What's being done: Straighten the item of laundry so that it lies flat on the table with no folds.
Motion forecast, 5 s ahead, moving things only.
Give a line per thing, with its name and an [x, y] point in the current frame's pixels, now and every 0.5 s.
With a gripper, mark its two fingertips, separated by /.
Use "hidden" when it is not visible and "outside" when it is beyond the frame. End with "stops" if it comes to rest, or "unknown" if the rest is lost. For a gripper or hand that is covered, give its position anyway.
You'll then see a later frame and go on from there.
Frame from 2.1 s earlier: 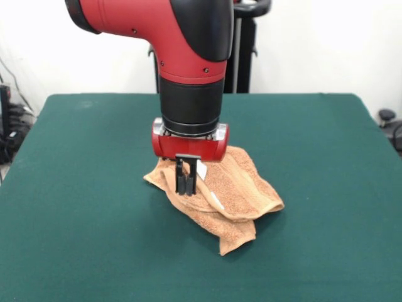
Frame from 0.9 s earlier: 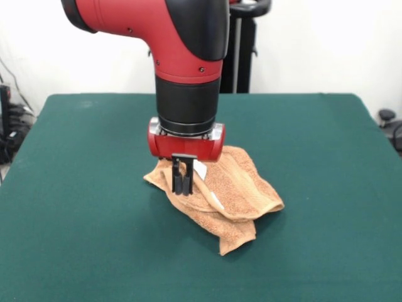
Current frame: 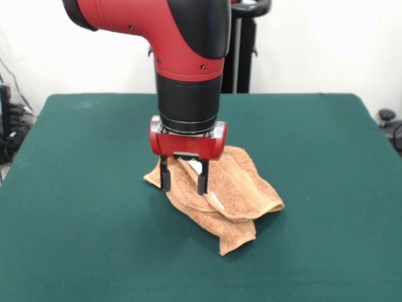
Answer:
red gripper with black fingers: [166, 191]/[201, 194] [167, 187]/[202, 190] [165, 177]/[201, 180] [164, 163]/[202, 167] [168, 162]/[205, 166] [167, 169]/[203, 173] [169, 181]/[203, 184] [174, 188]/[206, 191] [184, 187]/[216, 190] [186, 187]/[218, 190] [189, 186]/[217, 189]

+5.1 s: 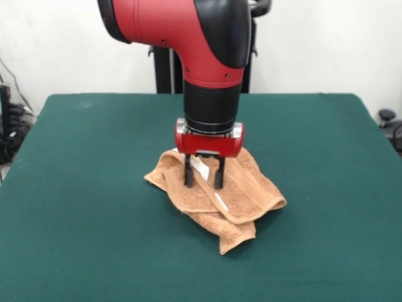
orange towel: [217, 194] [216, 193] [216, 192] [216, 187] [222, 183] [235, 180] [253, 174] [260, 169] [260, 165] [258, 160] [248, 159]
red gripper with black fingers: [189, 186]/[217, 189] [200, 186]/[209, 187] [201, 182]/[210, 183] [208, 161]/[217, 162] [229, 146]/[240, 147] [257, 142]/[268, 142] [285, 137]/[296, 137] [291, 132]/[301, 131] [287, 124]/[297, 123] [277, 113]/[287, 113] [251, 111]/[260, 112]

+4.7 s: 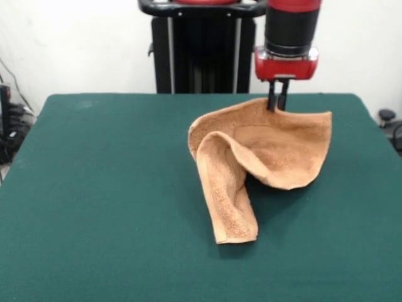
orange towel: [256, 157] [243, 160] [229, 161] [213, 158] [205, 154] [202, 153] [203, 157] stops
red gripper with black fingers: [271, 111]/[281, 111] [238, 112]/[247, 112] [205, 111]/[214, 112] [179, 107]/[188, 108] [170, 103]/[179, 104] [168, 103]/[178, 104] [163, 105]/[185, 107] [161, 104]/[189, 107] [168, 103]/[197, 106] [166, 115]/[199, 118] [161, 135]/[195, 139]

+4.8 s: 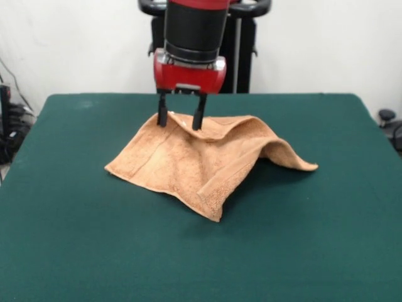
orange towel: [203, 158] [203, 158] [203, 158] [205, 161] [206, 162] [206, 162] [209, 166] [210, 170] stops
red gripper with black fingers: [162, 126]/[196, 130] [160, 149]/[194, 152] [174, 162]/[206, 165] [193, 166]/[223, 167] [199, 165]/[229, 166] [203, 167]/[234, 169] [206, 182]/[235, 182] [206, 189]/[236, 188] [206, 190]/[235, 189] [205, 191]/[235, 190] [203, 192]/[233, 191]

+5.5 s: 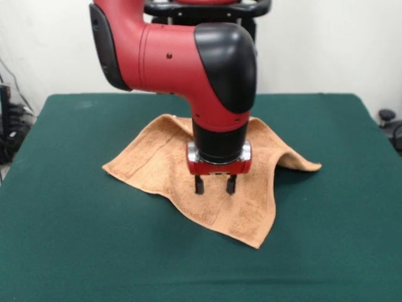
orange towel: [210, 172] [207, 177] [192, 191] [173, 203] [166, 206] stops
red gripper with black fingers: [200, 194]/[230, 193] [191, 198]/[222, 198] [162, 211]/[194, 213] [131, 221]/[165, 224] [142, 219]/[177, 222] [175, 211]/[211, 213] [183, 206]/[220, 207] [144, 209]/[180, 213] [156, 221]/[190, 223] [182, 222]/[216, 223] [195, 222]/[229, 223]

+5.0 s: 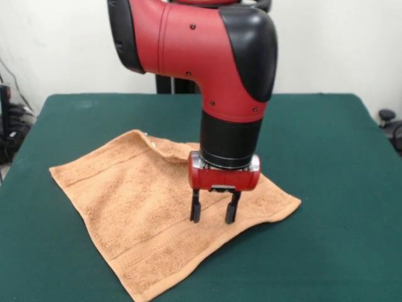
red gripper with black fingers: [195, 222]/[229, 223] [198, 239]/[232, 239] [196, 244]/[230, 246] [192, 233]/[228, 235] [181, 208]/[216, 211] [158, 198]/[193, 202] [156, 194]/[189, 198] [168, 187]/[199, 190] [178, 178]/[207, 181] [181, 172]/[210, 174] [182, 160]/[210, 164]

